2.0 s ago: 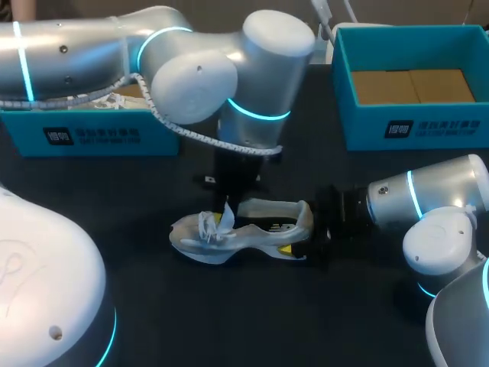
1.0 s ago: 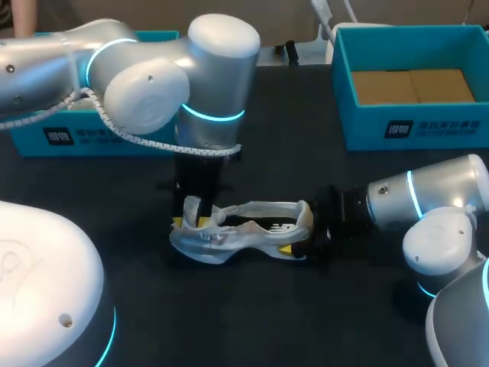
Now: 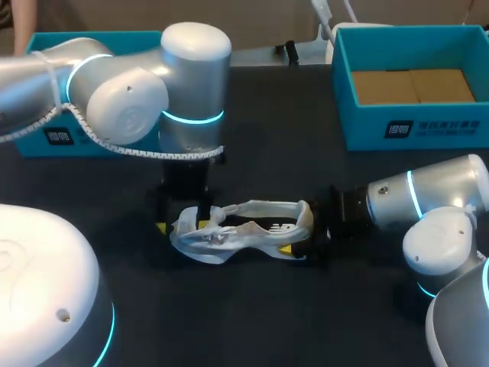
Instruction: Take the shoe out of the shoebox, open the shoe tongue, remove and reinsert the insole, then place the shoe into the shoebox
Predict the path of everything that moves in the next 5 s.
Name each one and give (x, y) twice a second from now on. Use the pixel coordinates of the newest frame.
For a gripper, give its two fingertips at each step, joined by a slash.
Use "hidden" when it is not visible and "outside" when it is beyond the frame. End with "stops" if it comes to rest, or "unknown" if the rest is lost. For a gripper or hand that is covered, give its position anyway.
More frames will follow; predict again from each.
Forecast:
robot's left gripper: (167, 230)/(195, 228) (164, 221)/(205, 220) (175, 195)/(217, 203) (191, 164)/(225, 183) (232, 147)/(251, 176) (259, 171)/(261, 183) (266, 201)/(266, 201) (269, 206)/(269, 206) (264, 210)/(264, 211) (271, 219)/(271, 219) (268, 230)/(268, 230)

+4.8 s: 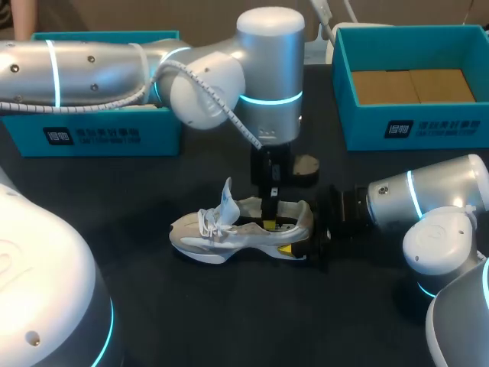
blue and black insole: (246, 229) (246, 229) (246, 229) (246, 229) (246, 229) (246, 228) (246, 225) (247, 222) (249, 218) (251, 214) (254, 214)
robot's left gripper: (270, 227)/(270, 228) (262, 235)/(262, 235) (263, 236)/(262, 240) (267, 232)/(264, 242) (267, 231)/(264, 241) (262, 235)/(262, 235) (259, 226)/(259, 226) (255, 218)/(255, 218) (251, 212)/(251, 212) (263, 203)/(262, 203) (272, 198)/(272, 199)

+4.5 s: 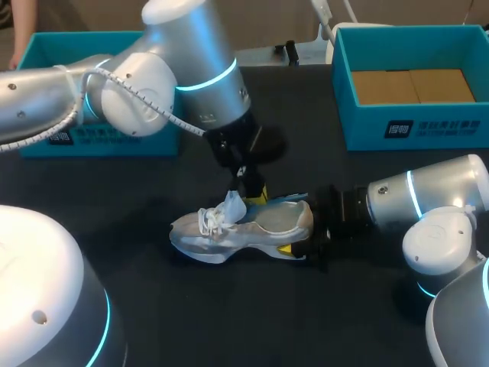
robot's left gripper: (263, 203)/(262, 203) (272, 198)/(272, 199) (282, 197)/(278, 207) (287, 193)/(281, 217) (287, 193)/(285, 217) (280, 186)/(281, 225) (278, 182)/(281, 221) (274, 183)/(280, 225) (272, 192)/(279, 221) (273, 196)/(279, 214) (276, 202)/(281, 213)

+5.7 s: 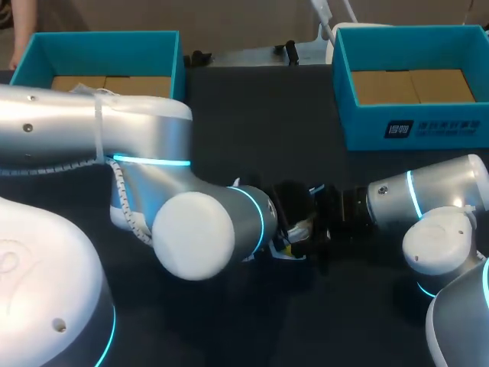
blue and black insole: (261, 211) (270, 200) (280, 187) (291, 172) (296, 156) (294, 142) (291, 127) (288, 118) (285, 118) (282, 117) (283, 132)
robot's left gripper: (282, 206)/(283, 207) (291, 189)/(292, 191) (301, 173)/(302, 175) (311, 154)/(311, 156) (315, 140)/(315, 141) (304, 110)/(304, 111) (296, 100)/(296, 102) (294, 98)/(294, 99) (280, 75)/(280, 75) (277, 69)/(277, 69) (289, 92)/(289, 92)

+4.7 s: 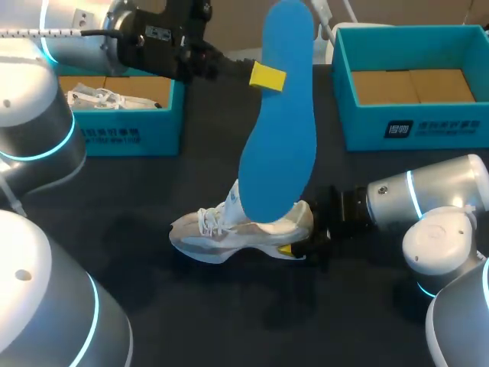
blue and black insole: (280, 117) (285, 142) (289, 163) stops
robot's left gripper: (284, 82)/(284, 82) (291, 103)/(291, 103) (295, 127)/(294, 127) stops
robot's right gripper: (279, 250)/(280, 221) (279, 250)/(280, 221) (279, 250)/(280, 221) (279, 253)/(280, 220) (283, 249)/(285, 217) (295, 237)/(295, 204) (293, 223)/(293, 189) (288, 220)/(290, 185) (285, 222)/(289, 187) stops

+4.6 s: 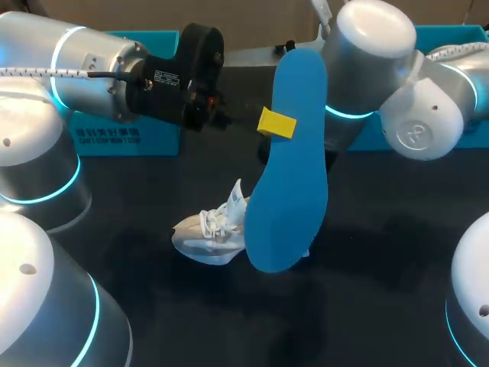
beige and white sneaker: (242, 232) (242, 232) (242, 232) (242, 232) (242, 232) (243, 232) (241, 223) (248, 218) (251, 213) (265, 212) (264, 214)
robot's right gripper: (284, 220)/(288, 185) (283, 220)/(287, 185) (278, 213)/(280, 180) (267, 220)/(268, 187) (264, 223)/(265, 201) (266, 217)/(267, 215) (268, 216)/(269, 215) (274, 221)/(275, 221) (276, 219)/(278, 219) (286, 226)/(287, 226) (284, 228)/(286, 228)

